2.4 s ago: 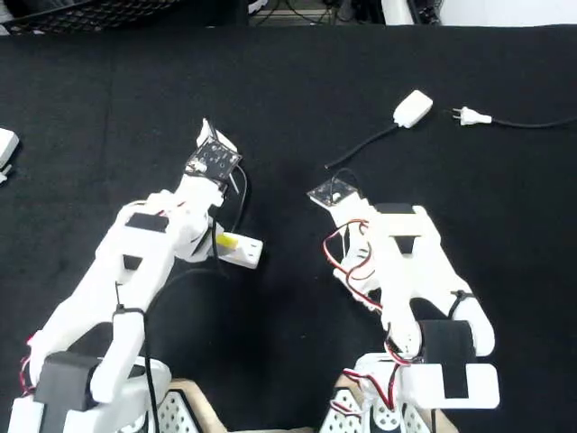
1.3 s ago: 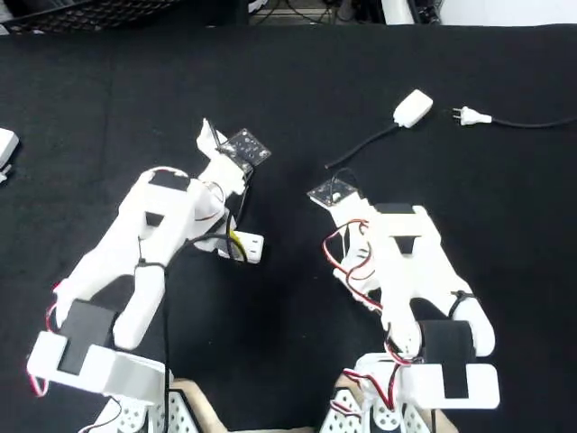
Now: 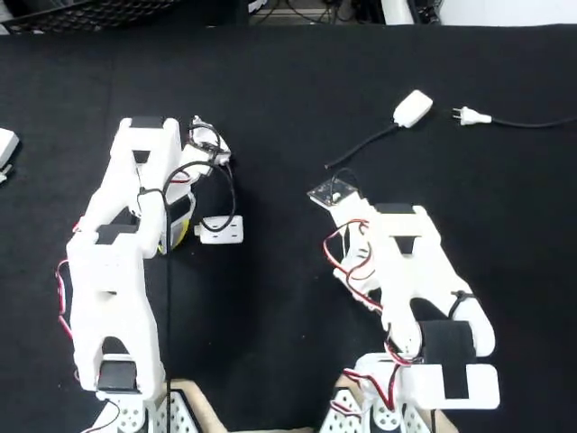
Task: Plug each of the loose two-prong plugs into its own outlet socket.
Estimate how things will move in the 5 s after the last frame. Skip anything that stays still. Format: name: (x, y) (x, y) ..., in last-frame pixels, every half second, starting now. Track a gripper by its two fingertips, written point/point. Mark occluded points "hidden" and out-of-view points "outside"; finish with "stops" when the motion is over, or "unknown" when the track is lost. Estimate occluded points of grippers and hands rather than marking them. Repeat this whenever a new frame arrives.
white outlet socket with black cord: (220, 230) (212, 231) (204, 231) (198, 232) (199, 233) stops
white two-prong plug with black cord: hidden hidden hidden hidden hidden hidden (365, 294) (366, 296) (370, 281) stops
left gripper: (161, 253)/(169, 252) (151, 260)/(158, 260) (141, 267)/(147, 269) (132, 274)/(140, 277) (127, 276)/(144, 284) (122, 278)/(149, 290) stops
right gripper: (375, 290)/(387, 285) (375, 290)/(387, 285) (375, 290)/(387, 285) (375, 291)/(387, 285) (372, 294)/(386, 287) (370, 296)/(385, 288) (370, 300)/(392, 290) (373, 302)/(399, 291) (380, 283)/(409, 282) (375, 283)/(403, 281) (369, 290)/(394, 284)

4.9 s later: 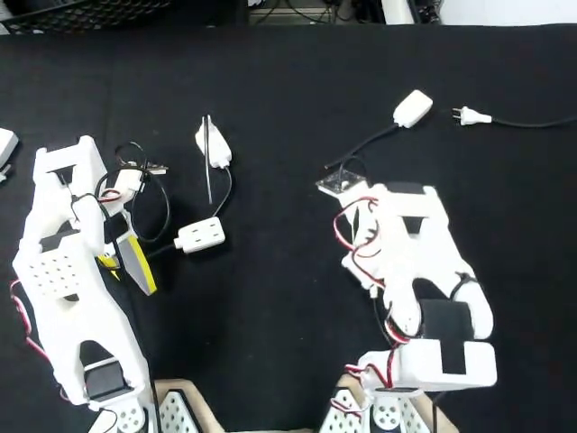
white outlet socket with black cord: (200, 235) (201, 244) (202, 253) (202, 253) (202, 253) (202, 253) (201, 255) (201, 255) (201, 261) (201, 270) (201, 280)
white two-prong plug with black cord: (371, 279) (364, 286) (357, 292) (340, 293) (343, 290) hidden hidden hidden hidden hidden hidden
left gripper: (119, 280)/(151, 294) (118, 280)/(150, 294) (116, 281)/(149, 294) (116, 281)/(149, 294) (116, 281)/(149, 294) (117, 281)/(149, 294) (116, 281)/(149, 294) (115, 281)/(149, 294) (124, 302)/(153, 312) (137, 337)/(157, 343) (151, 373)/(161, 374)
right gripper: (370, 289)/(395, 283) (365, 295)/(390, 286) (361, 300)/(385, 290) (366, 296)/(389, 288) (358, 303)/(382, 292) (358, 306)/(373, 297) (356, 306)/(367, 300) (354, 307)/(366, 300) (355, 308)/(367, 302) (357, 310)/(369, 303) (359, 312)/(370, 305)

